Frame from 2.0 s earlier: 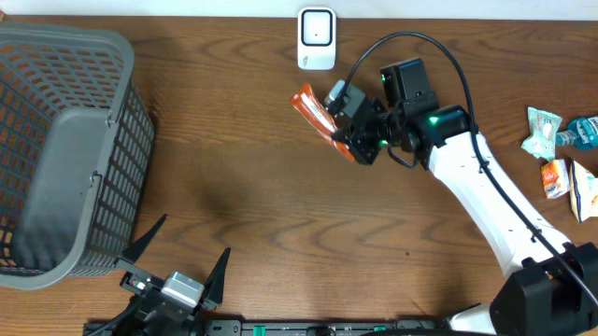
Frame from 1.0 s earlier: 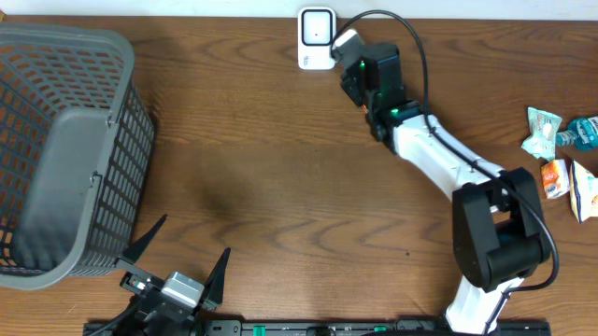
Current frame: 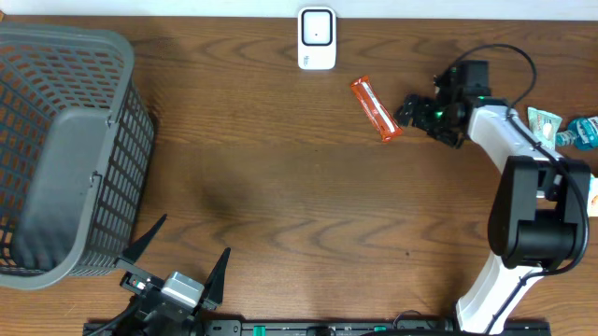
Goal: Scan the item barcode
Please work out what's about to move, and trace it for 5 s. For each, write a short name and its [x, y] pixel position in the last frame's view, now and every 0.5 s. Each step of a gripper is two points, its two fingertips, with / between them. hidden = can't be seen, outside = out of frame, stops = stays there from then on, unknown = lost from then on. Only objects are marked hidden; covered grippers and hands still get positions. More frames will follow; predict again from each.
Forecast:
red snack bar: [376, 108] [376, 108] [369, 101] [360, 110] [334, 141] [311, 154] [316, 152] [308, 163] [300, 172] [297, 175] [295, 177]
robot's right gripper: [395, 112]/[428, 126] [387, 103]/[399, 135] [373, 109]/[382, 130] [380, 115]/[380, 115] [350, 156]/[350, 156] [325, 161]/[325, 161] [326, 158]/[326, 158] [308, 184]/[308, 184] [291, 184]/[327, 156] [297, 188]/[328, 170] [282, 180]/[310, 167]

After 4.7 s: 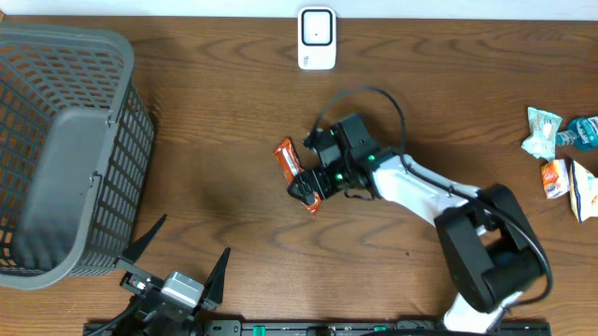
red snack bar: [297, 175] [293, 179] [290, 184] [286, 190] [289, 191] [323, 172] [336, 160] [334, 133] [312, 88] [301, 59] [305, 52]
robot's right gripper: [289, 190]/[318, 175] [297, 183]/[305, 179] [298, 189]/[321, 181] [280, 215]/[284, 215] [319, 196]/[319, 196] [315, 175]/[352, 161] [332, 169]/[332, 169] [338, 127]/[338, 127] [317, 96]/[317, 96] [299, 55]/[299, 55] [308, 50]/[308, 50]

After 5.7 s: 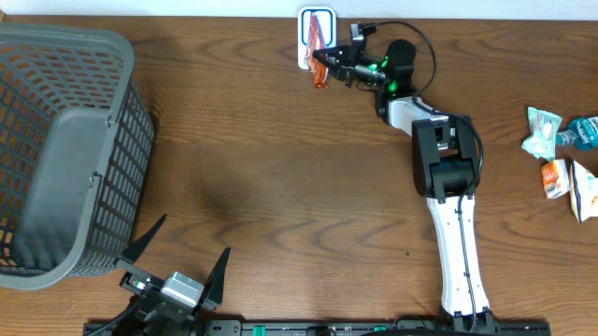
red snack bar: [317, 50] [308, 47] [300, 44] [309, 49] [340, 41] [408, 27] [502, 39] [532, 77] [540, 102] stops
robot's left gripper: [169, 215]/[227, 247] [169, 215]/[227, 247] [168, 215]/[226, 247] [185, 246]/[231, 279] [186, 251]/[232, 284] stops
robot's right gripper: [312, 52]/[312, 52] [310, 50]/[310, 50] [301, 42]/[301, 42] [306, 54]/[306, 54] [340, 35]/[340, 35] [402, 10]/[402, 10] [513, 21]/[513, 21] [543, 91]/[549, 104] outside [416, 80]/[477, 87] [460, 166]/[531, 170]

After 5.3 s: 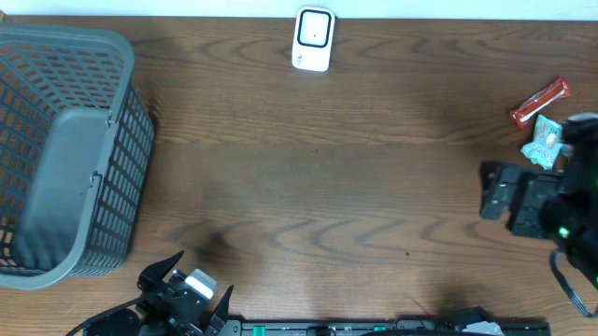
robot's left gripper: [186, 251]/[231, 284] [186, 251]/[231, 284] [186, 251]/[231, 284] [186, 251]/[231, 284] [186, 251]/[231, 284] [186, 251]/[231, 284] [186, 251]/[231, 284] [186, 251]/[231, 284] [192, 252]/[236, 287] [215, 206]/[257, 241] [187, 190]/[235, 201]
robot's right gripper: [489, 168]/[563, 178] [534, 253]/outside [525, 246]/[586, 263] [501, 195]/[555, 214] [477, 177]/[523, 193] [464, 182]/[508, 199] stops

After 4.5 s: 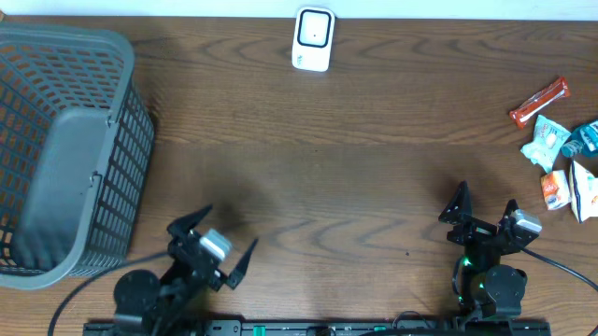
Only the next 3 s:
robot's left gripper: [215, 206]/[257, 241] [187, 190]/[235, 201] [171, 187]/[221, 194] stops

